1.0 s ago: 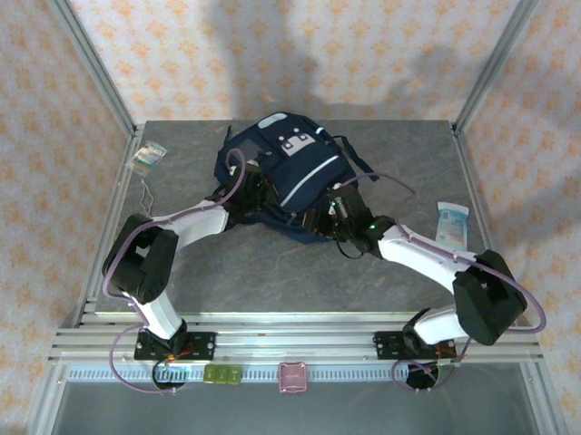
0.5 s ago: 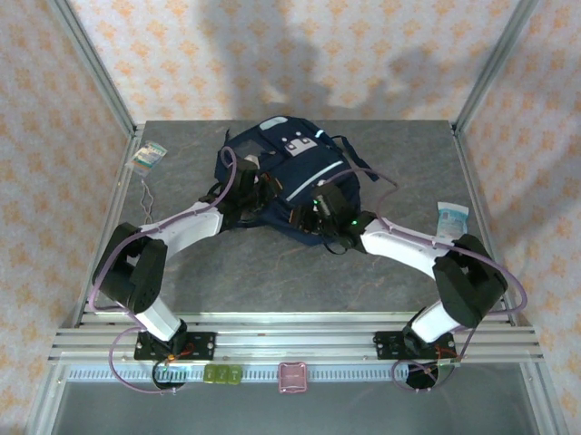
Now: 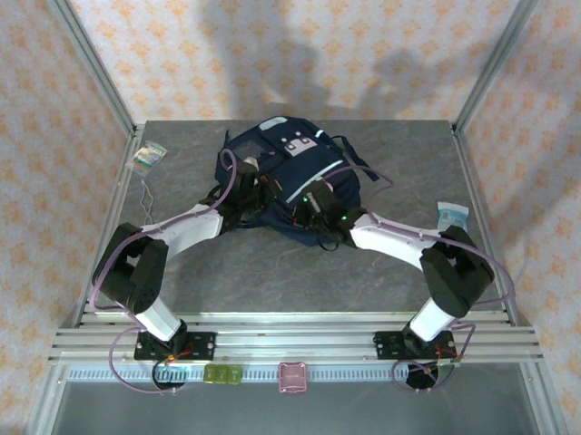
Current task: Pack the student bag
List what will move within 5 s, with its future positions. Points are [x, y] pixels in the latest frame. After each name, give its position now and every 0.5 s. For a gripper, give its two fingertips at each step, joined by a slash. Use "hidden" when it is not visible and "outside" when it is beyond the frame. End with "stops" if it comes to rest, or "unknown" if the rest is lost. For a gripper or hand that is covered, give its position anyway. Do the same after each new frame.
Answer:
robot's left gripper: [278, 187]/[278, 187] [279, 187]/[279, 187] [276, 189]/[276, 189] [269, 187]/[269, 187] [234, 177]/[244, 171] [248, 214]/[258, 206] [259, 205]/[259, 205] [251, 197]/[251, 197] [237, 176]/[245, 171] [244, 210]/[255, 201] [265, 212]/[275, 202]
robot's right gripper: [299, 213]/[299, 213] [299, 214]/[302, 214] [305, 217]/[305, 217] [320, 213]/[320, 213] [282, 216]/[282, 216] [281, 217]/[281, 217] [282, 215]/[282, 215] [318, 207]/[318, 207] [295, 220]/[295, 220] [283, 223]/[283, 223] [282, 223]/[282, 223]

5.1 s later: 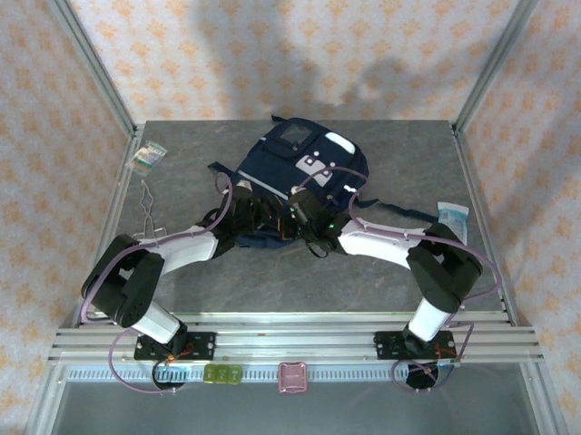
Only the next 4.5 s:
navy blue backpack: [294, 182] [294, 181] [293, 180] [293, 179] [292, 175] [292, 172] stops
robot's left gripper: [268, 211]/[278, 203] [274, 208]/[274, 208] [273, 205]/[273, 205] [262, 187]/[262, 187] [231, 184]/[250, 171] [187, 172]/[219, 159] [162, 206]/[195, 194] [155, 212]/[186, 201] [159, 206]/[191, 197] unknown
robot's right gripper: [282, 223]/[282, 223] [289, 224]/[289, 224] [316, 208]/[316, 208] [306, 199]/[306, 199] [312, 191]/[327, 194] [333, 166]/[365, 175] [415, 190]/[445, 209] [415, 201]/[444, 219] [404, 198]/[434, 210] unknown

